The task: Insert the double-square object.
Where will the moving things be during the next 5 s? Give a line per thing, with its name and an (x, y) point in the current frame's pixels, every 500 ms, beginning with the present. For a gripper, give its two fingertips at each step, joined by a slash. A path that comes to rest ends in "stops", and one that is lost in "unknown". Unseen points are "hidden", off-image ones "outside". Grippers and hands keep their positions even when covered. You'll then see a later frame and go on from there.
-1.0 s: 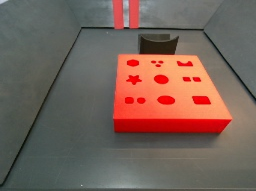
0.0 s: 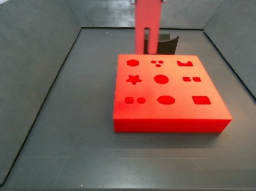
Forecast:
red double-square peg: (147, 23) (163, 28) (177, 36) (183, 45) (189, 48) (196, 51) (203, 55) (203, 58) (200, 61) (194, 71) (191, 78)
robot gripper: (134, 4)/(163, 2) (151, 10)/(180, 9) (167, 21)/(194, 19) (174, 32)/(199, 31) (182, 35)/(205, 34) (190, 39)/(212, 38) (198, 43)/(219, 43) (197, 47)/(218, 46) (194, 49)/(215, 49) (189, 61)/(209, 62) (186, 69)/(205, 69)

